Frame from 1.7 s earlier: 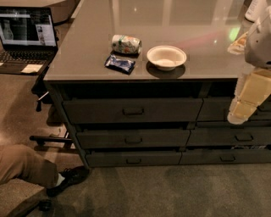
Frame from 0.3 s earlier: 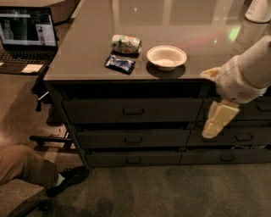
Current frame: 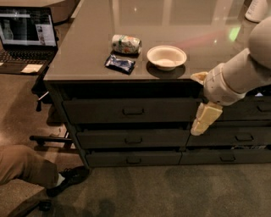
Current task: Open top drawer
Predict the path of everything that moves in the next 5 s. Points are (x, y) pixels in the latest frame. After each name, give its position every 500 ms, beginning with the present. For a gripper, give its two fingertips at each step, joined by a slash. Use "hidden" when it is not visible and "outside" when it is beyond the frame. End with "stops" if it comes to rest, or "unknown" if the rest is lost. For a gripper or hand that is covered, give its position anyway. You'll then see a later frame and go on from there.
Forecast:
robot gripper with yellow fingers: (195, 133)/(192, 77) (180, 134)/(179, 86) (175, 135)/(175, 90) (174, 134)/(176, 91) (172, 131)/(177, 91) (171, 132)/(178, 94) (169, 131)/(176, 95) (167, 128)/(174, 97) (169, 119)/(174, 100) (170, 111)/(173, 102) (171, 109)/(172, 103)

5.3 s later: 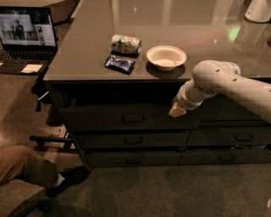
dark gray drawer with metal handle: (133, 114) (133, 115) (133, 115) (133, 115) (133, 115) (133, 116) (133, 117) (133, 120) (133, 121) (133, 122) (133, 125)
robot gripper with yellow fingers: (170, 114)/(173, 104) (174, 129)/(182, 96) (175, 134)/(183, 94) (174, 135)/(180, 95) (174, 136)/(179, 97) (174, 132)/(178, 104) (174, 128)/(178, 110) (175, 135)/(178, 110) (178, 143)/(180, 111) (180, 146)/(180, 119) (182, 143)/(182, 128)

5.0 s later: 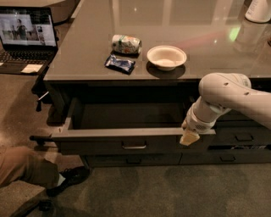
dark gray drawer with metal handle: (133, 125) (133, 129) (133, 130) (133, 130) (133, 130) (133, 130) (133, 130) (133, 130) (133, 130) (133, 130) (134, 136)
robot gripper with yellow fingers: (182, 143)/(182, 128) (189, 150)/(187, 132) (196, 151)/(192, 114) (197, 146)/(193, 102) (188, 128)/(186, 105) (180, 123)/(180, 118) (175, 129)/(176, 125) (177, 133)/(176, 129) (178, 135)/(177, 131) (180, 139)/(177, 130) (183, 147)/(179, 121)

